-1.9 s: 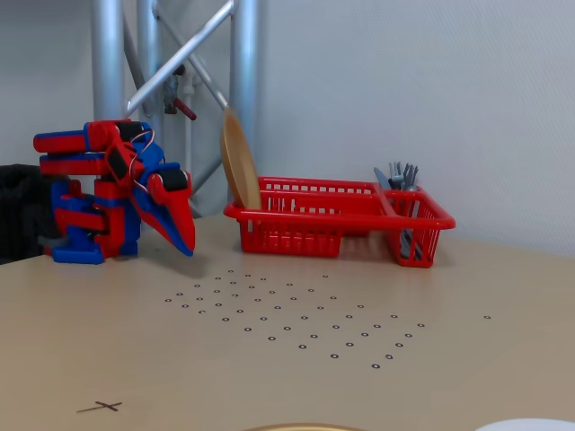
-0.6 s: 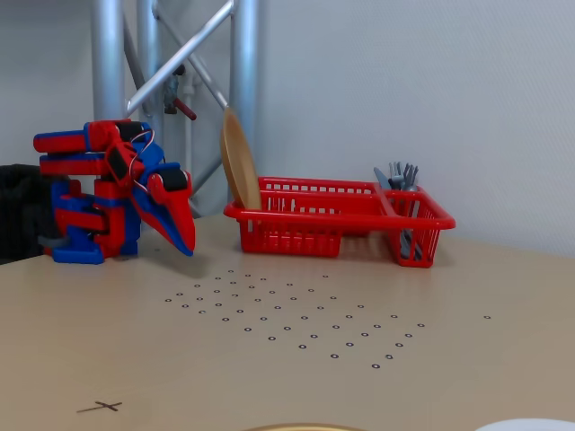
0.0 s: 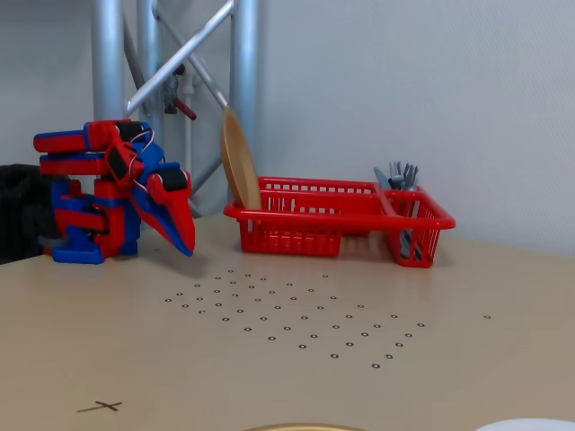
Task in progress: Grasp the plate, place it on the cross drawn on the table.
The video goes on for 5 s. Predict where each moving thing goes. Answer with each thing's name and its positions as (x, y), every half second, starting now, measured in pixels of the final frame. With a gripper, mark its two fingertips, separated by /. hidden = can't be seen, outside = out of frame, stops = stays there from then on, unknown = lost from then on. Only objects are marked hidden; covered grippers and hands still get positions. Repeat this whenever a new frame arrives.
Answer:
gold plate: (242, 167) (242, 167) (242, 167) (242, 167) (242, 167) (243, 167) (246, 166) (253, 161) (273, 138) (288, 111) (303, 83)
gripper: (197, 252)/(196, 253) (212, 219)/(200, 218) (188, 159)/(177, 157) (203, 133)/(201, 131) (206, 152)/(212, 152) (222, 166)/(230, 170) (234, 167)/(235, 168) (242, 157)/(243, 157) (256, 133)/(256, 133) (263, 113)/(263, 113) (278, 88)/(278, 88)

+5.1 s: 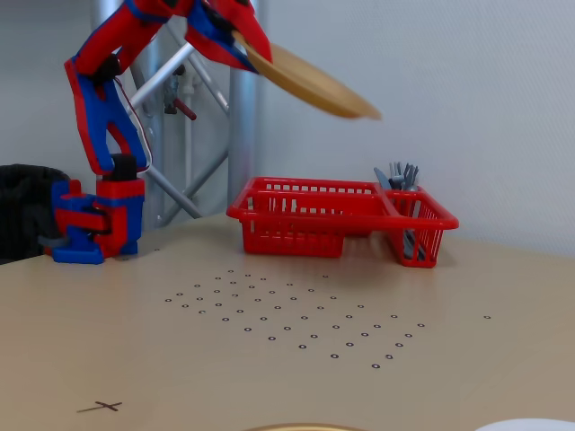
gold plate: (306, 77) (245, 132) (162, 223) (89, 325) (86, 353) (123, 377) (136, 398) stops
gripper: (270, 78)/(270, 78) (212, 123)/(211, 123) (142, 190)/(141, 190) (67, 274)/(66, 274) (59, 323)/(57, 322) (102, 358)/(85, 356) (104, 308)/(84, 304) (216, 213)/(214, 213) (248, 124)/(248, 124) (209, 175)/(209, 175) (203, 225)/(203, 225)

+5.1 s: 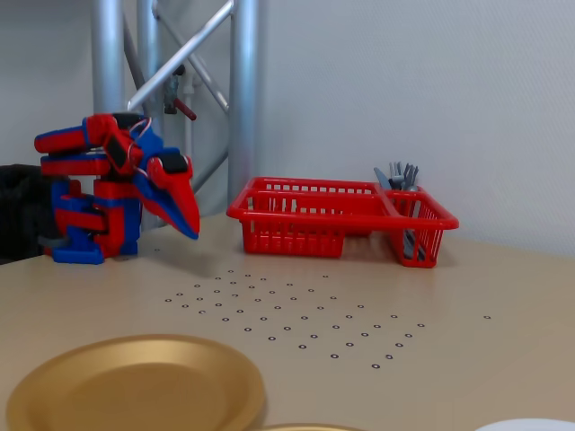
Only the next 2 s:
gripper: (204, 231)/(204, 231) (200, 246)/(200, 246) (195, 251)/(195, 251) stops

